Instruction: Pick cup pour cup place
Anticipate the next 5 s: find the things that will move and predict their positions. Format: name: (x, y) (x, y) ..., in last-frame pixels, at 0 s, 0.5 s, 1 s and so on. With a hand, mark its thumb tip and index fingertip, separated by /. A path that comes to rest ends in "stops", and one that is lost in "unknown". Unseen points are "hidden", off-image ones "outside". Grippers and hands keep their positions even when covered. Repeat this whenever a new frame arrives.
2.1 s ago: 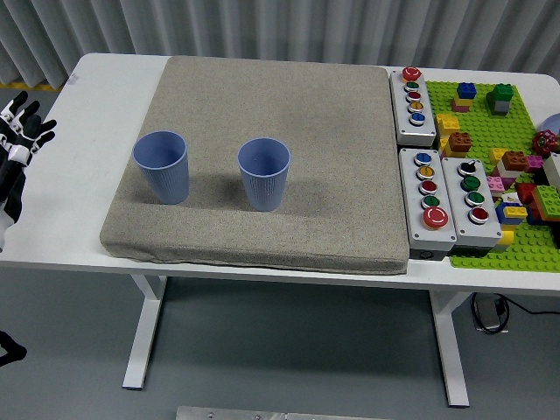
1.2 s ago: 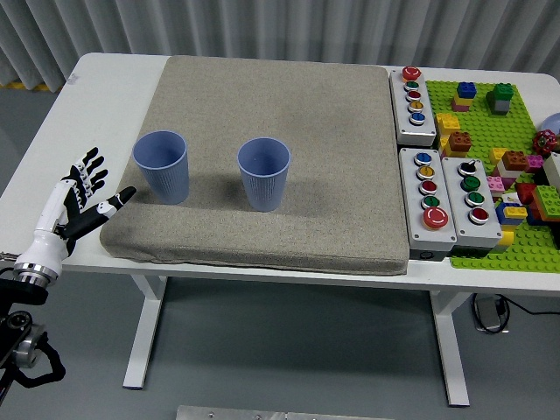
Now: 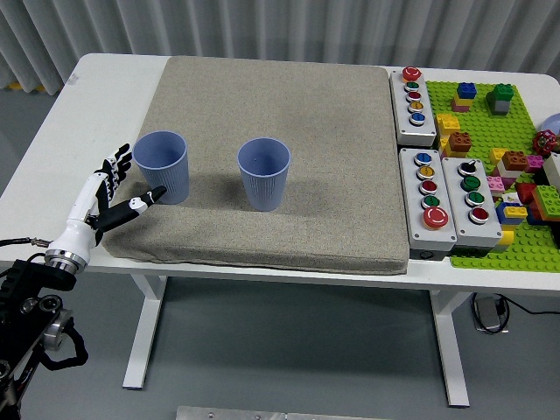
white and black robot hand: (165, 187)/(129, 144) (171, 188)/(138, 143) (178, 186)/(146, 145) (184, 181)/(153, 146) (188, 179)/(158, 146) (190, 180)/(164, 148) (191, 177)/(167, 148) (196, 178)/(174, 149) (199, 175)/(176, 148) (189, 166)/(165, 144) (196, 161)/(172, 134)

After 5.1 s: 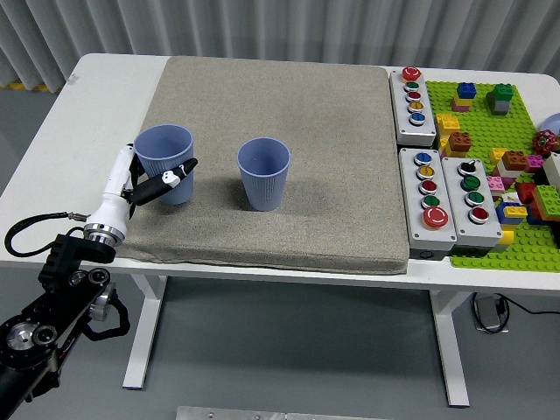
blue ribbed plastic cup: (167, 164) (191, 139) (209, 129) (215, 126) (224, 127) (229, 129) (228, 130) (229, 129) (231, 126) (233, 124) (231, 122)
white and black robot hand: (197, 160)/(173, 133) (221, 153)/(197, 110) (237, 155)/(217, 99) (243, 157)/(229, 98) (249, 159)/(242, 100) (251, 161)/(248, 103) (248, 162)/(248, 104) (249, 161)/(249, 103) (251, 158)/(252, 100) (251, 156)/(254, 97) (248, 154)/(253, 96)

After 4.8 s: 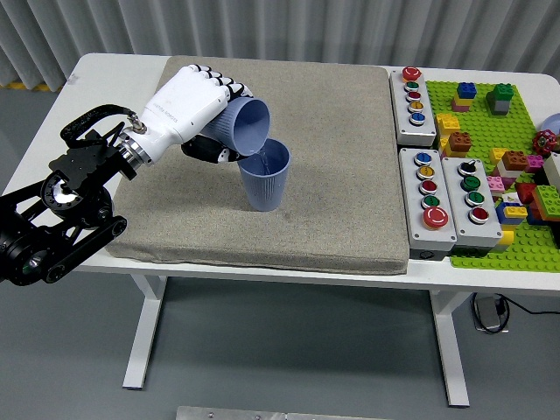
blue ribbed plastic cup: (232, 123) (230, 120) (233, 118) (235, 116) (237, 115) (237, 113) (239, 115) (204, 65) (131, 32) (102, 75) (134, 133)
white and black robot hand: (248, 155)/(253, 96) (246, 152)/(252, 94) (247, 150)/(255, 94) (247, 148)/(258, 93) (246, 147)/(260, 93) (245, 146)/(260, 92) (246, 148)/(262, 94) (228, 97)/(220, 35) (168, 50)/(131, 8) (138, 71)/(101, 49) (168, 130)/(136, 108)

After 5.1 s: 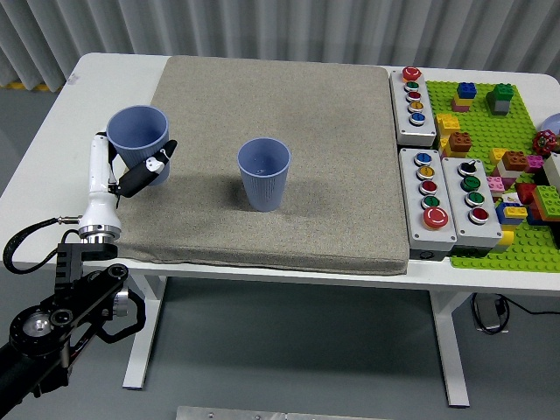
blue ribbed plastic cup: (141, 144) (154, 163) (152, 169) (152, 168) (154, 170) (157, 171) (156, 172) (154, 173) stops
white and black robot hand: (174, 142)/(143, 120) (186, 155)/(157, 136) (183, 162)/(155, 143) (184, 163)/(155, 143) (184, 166)/(156, 143) (189, 166)/(154, 134) (187, 166)/(151, 133) (183, 171)/(147, 137) (176, 182)/(137, 145) (172, 188)/(128, 148) (32, 98)/(21, 79)

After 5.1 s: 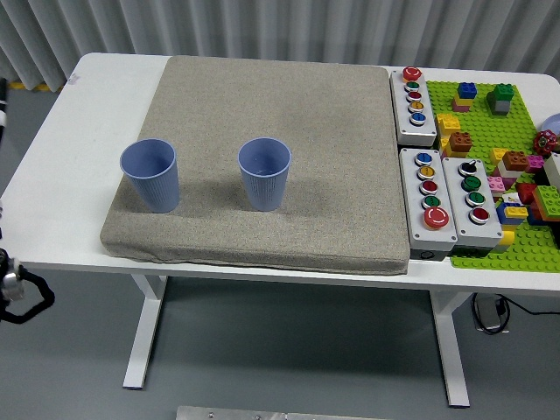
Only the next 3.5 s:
white and black robot hand: (4, 80)/(0, 66) outside outside outside outside outside outside (3, 62)/(0, 48)

